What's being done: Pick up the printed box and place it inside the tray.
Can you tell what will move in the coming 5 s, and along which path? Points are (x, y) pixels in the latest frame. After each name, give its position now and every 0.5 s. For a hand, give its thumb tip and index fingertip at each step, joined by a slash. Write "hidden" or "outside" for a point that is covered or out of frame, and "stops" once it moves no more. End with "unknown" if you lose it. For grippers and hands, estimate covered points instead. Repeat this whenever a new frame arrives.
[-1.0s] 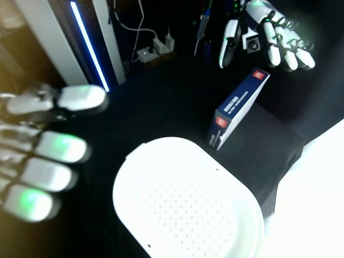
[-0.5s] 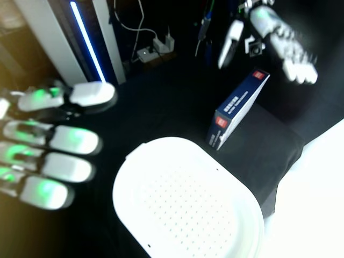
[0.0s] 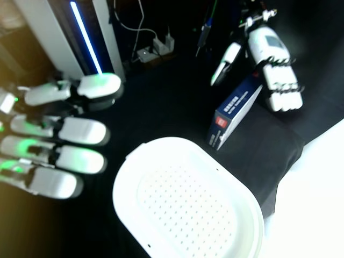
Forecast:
printed calculator box: (237, 109) (237, 109) (234, 108) (234, 94) (233, 75) (219, 72) (205, 70) (193, 73) (190, 85) (192, 97) (190, 107)
left hand: (113, 102)/(121, 82) (114, 103)/(121, 81) (113, 103)/(120, 81) (129, 98)/(139, 78) (152, 89)/(166, 69) (161, 84)/(180, 53) (170, 78)/(195, 38) (175, 81)/(206, 37) (174, 89)/(209, 51) (174, 93)/(198, 66) (176, 103)/(184, 96)
right hand: (212, 85)/(276, 110) (208, 91)/(264, 118) (221, 90)/(246, 110) (228, 68)/(242, 83) (229, 41)/(244, 54) (221, 45)/(230, 59) (212, 49)/(215, 64) (205, 55)/(203, 71) (203, 64)/(204, 81) (203, 69)/(207, 91) (197, 67)/(211, 90)

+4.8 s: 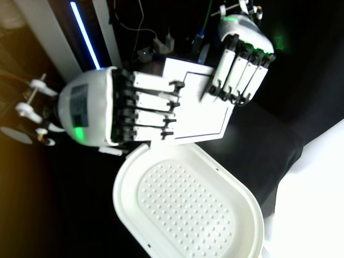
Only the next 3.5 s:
printed calculator box: (190, 102) (190, 114) (189, 125) (188, 139) (180, 161) (182, 173) (203, 166) (199, 187)
left hand: (176, 99)/(184, 92) (176, 107)/(185, 101) (175, 115)/(185, 110) (174, 124)/(187, 117) (172, 137)/(187, 130) (178, 139)/(203, 128) (196, 120)/(237, 99) (196, 118)/(237, 97)
right hand: (200, 73)/(202, 99) (193, 58)/(224, 77) (186, 43)/(246, 54) (184, 32)/(252, 33) (183, 29)/(245, 23) (178, 29)/(235, 25) (174, 24)/(230, 20) (174, 24)/(229, 23)

